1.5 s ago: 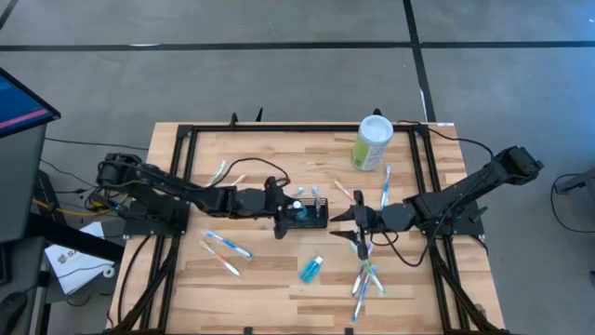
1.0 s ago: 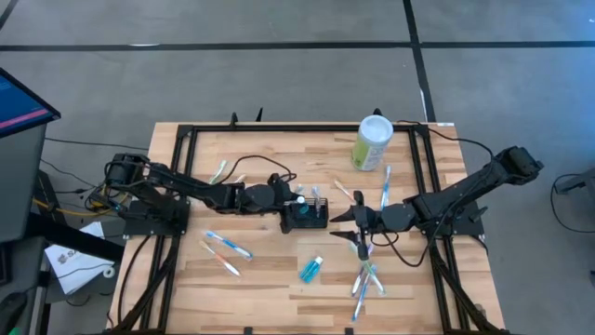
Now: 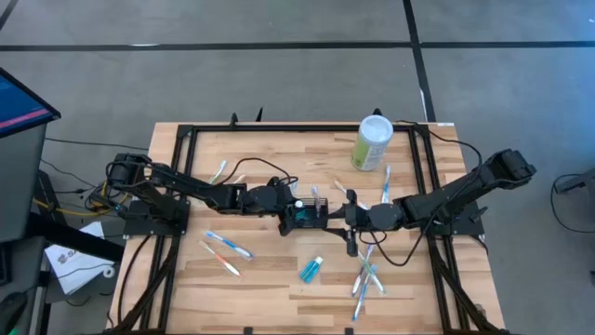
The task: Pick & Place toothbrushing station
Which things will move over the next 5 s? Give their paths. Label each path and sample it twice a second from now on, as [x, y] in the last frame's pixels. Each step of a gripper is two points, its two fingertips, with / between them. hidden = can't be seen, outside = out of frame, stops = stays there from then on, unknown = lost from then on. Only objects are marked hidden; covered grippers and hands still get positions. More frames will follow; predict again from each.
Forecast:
robot's left gripper: [301, 202]/[303, 208] [301, 202]/[303, 208] [301, 206]/[303, 211] [302, 206]/[304, 212] [302, 205]/[304, 212] [303, 203]/[305, 210] [304, 211]/[306, 218] [302, 232]/[302, 240] [300, 240]/[300, 248] stops
robot's right gripper: [322, 228]/[322, 218] [322, 228]/[322, 218] [322, 228]/[322, 218] [322, 229]/[322, 219] [322, 229]/[322, 219] [322, 229]/[322, 219] [322, 229]/[322, 219] [325, 253]/[324, 243] [322, 263]/[320, 253] stops

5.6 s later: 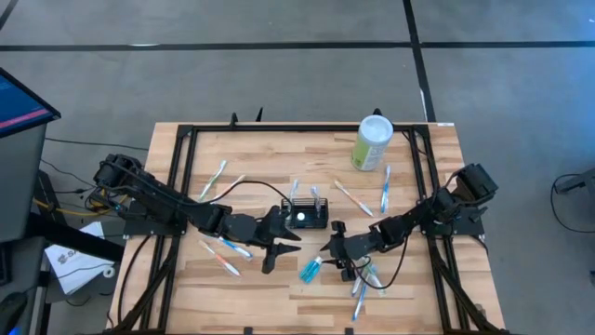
small blue mouthwash bottle: [311, 270] [311, 270] [311, 270] [311, 270] [307, 273] [306, 274] [304, 277] [303, 277] [302, 277] [300, 280] [299, 281]
robot's right gripper: [322, 261]/[320, 250] [322, 261]/[320, 250] [322, 262]/[319, 251] [319, 264]/[316, 254] [317, 267]/[314, 258] [317, 264]/[317, 264] [315, 270]/[313, 263] [312, 267]/[308, 256] [310, 270]/[306, 261] [309, 273]/[305, 265] [306, 272]/[300, 263]

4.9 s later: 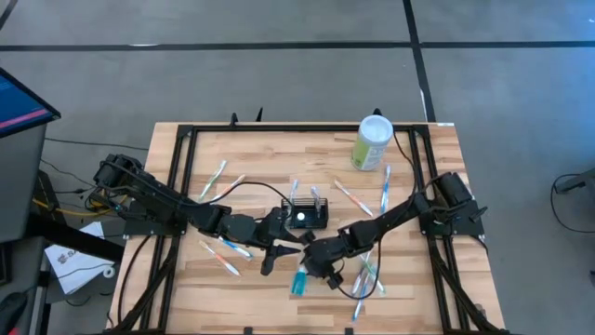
robot's left gripper: [301, 243]/[300, 251] [301, 243]/[300, 251] [301, 243]/[300, 251] [296, 256]/[296, 264] [293, 264]/[292, 272] [294, 256]/[293, 263] [289, 254]/[288, 262] stops

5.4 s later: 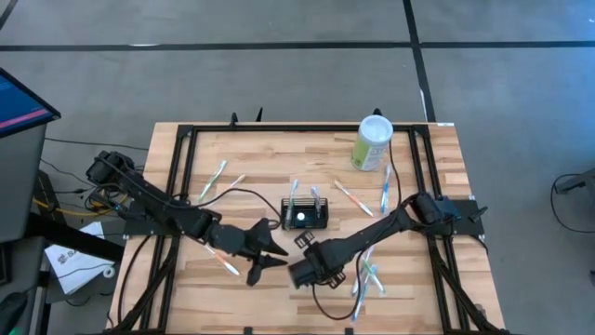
small blue mouthwash bottle: hidden [308, 248] [311, 240] [311, 233] [308, 228] [303, 229] [302, 230] [302, 227] [304, 223] stops
robot's left gripper: [288, 254]/[288, 262] [289, 254]/[288, 262] [295, 240]/[295, 247] [297, 233]/[298, 240] [300, 229]/[300, 234] [300, 225]/[301, 231] stops
robot's right gripper: [316, 259]/[313, 254] [320, 239]/[317, 235] [323, 234]/[320, 229] [325, 226]/[322, 221] [322, 222]/[319, 218] [316, 225]/[314, 221] [315, 224]/[313, 221] [314, 220]/[312, 216] [313, 216]/[311, 212] [318, 217]/[315, 210] [331, 211]/[331, 202]

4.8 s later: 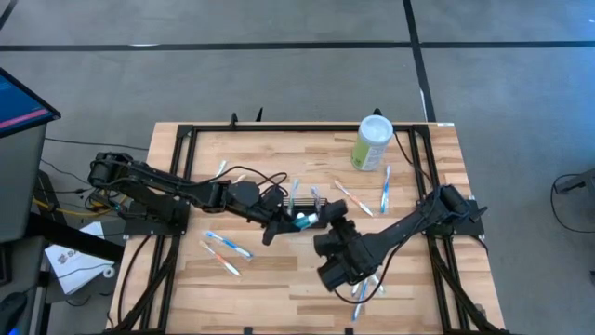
robot's right gripper: [328, 211]/[326, 203] [342, 207]/[346, 198] [341, 220]/[347, 211] [322, 226]/[324, 216] [319, 225]/[321, 214] [313, 223]/[314, 213] [312, 224]/[312, 216] [312, 225]/[313, 215] [312, 228]/[313, 217] stops

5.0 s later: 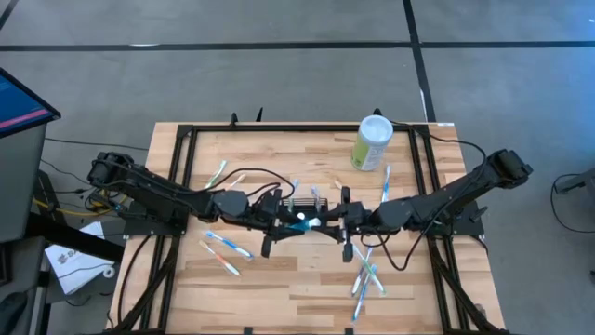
small blue mouthwash bottle: [306, 224] [307, 216] [308, 207] [307, 208] [306, 208] [305, 210] [303, 211] stops
robot's left gripper: [306, 222]/[305, 230] [302, 224]/[301, 232] [300, 230]/[299, 238] stops
robot's right gripper: [312, 227]/[312, 221] [310, 218]/[311, 212] [311, 204]/[313, 199] [312, 202]/[314, 197] [305, 203]/[307, 198] [302, 206]/[304, 202] [301, 209]/[303, 203] [298, 209]/[300, 203] [299, 211]/[302, 201] [311, 215]/[313, 208] [334, 205]/[337, 199]

